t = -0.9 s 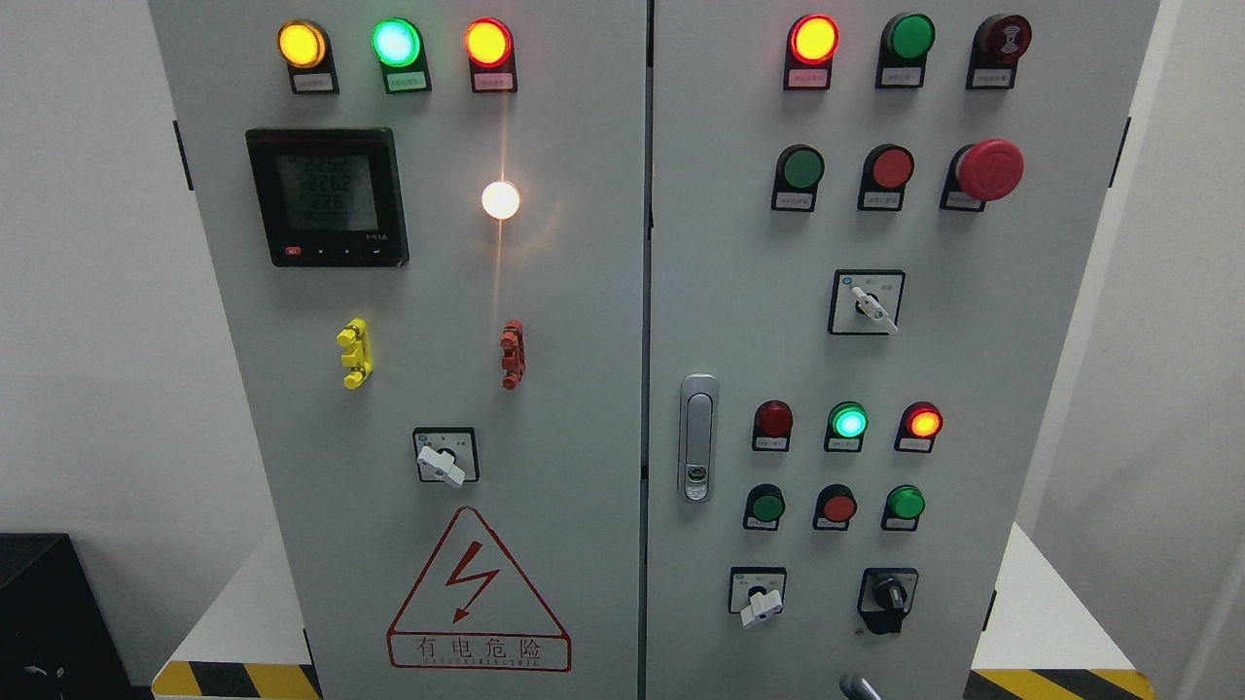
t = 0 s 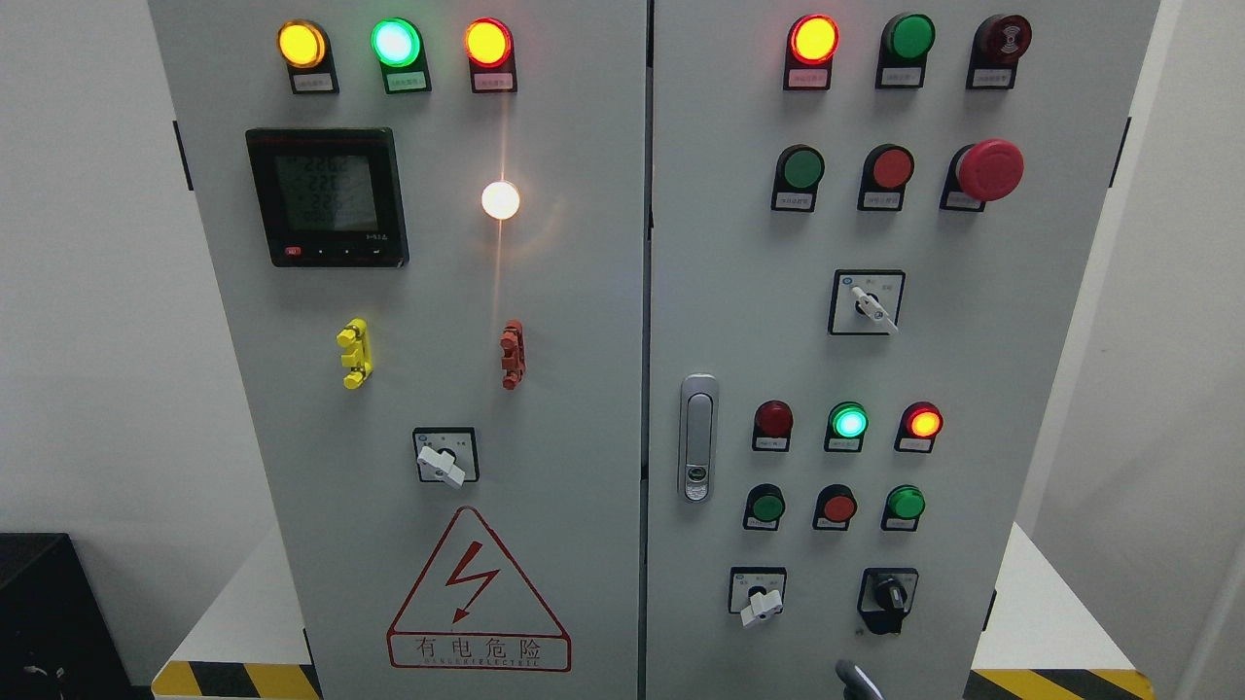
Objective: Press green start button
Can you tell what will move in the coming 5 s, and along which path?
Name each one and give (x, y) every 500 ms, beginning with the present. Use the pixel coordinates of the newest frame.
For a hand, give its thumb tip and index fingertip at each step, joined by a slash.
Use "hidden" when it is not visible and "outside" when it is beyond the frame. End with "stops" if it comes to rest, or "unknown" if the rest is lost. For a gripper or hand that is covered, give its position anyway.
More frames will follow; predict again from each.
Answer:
five-fingered robot hand: (817, 698)/(842, 665) (802, 698)/(848, 634) (782, 698)/(852, 585) (767, 681)/(834, 558) (750, 653)/(809, 531) (730, 634)/(782, 519) (718, 627)/(766, 511) (715, 621)/(762, 507) (714, 617)/(761, 506) (724, 619)/(772, 510) (742, 631)/(794, 523)

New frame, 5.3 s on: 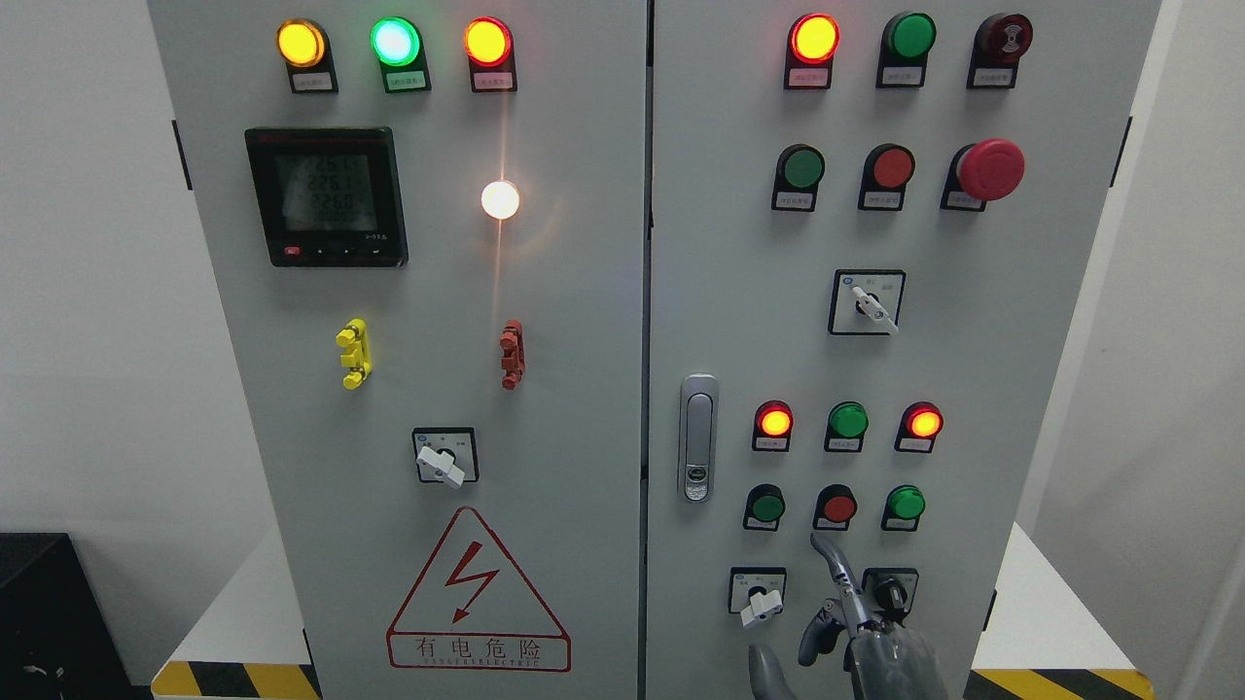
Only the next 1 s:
five-fingered robot hand: (757, 647)/(815, 537) (792, 682)/(847, 556) (838, 677)/(850, 550)

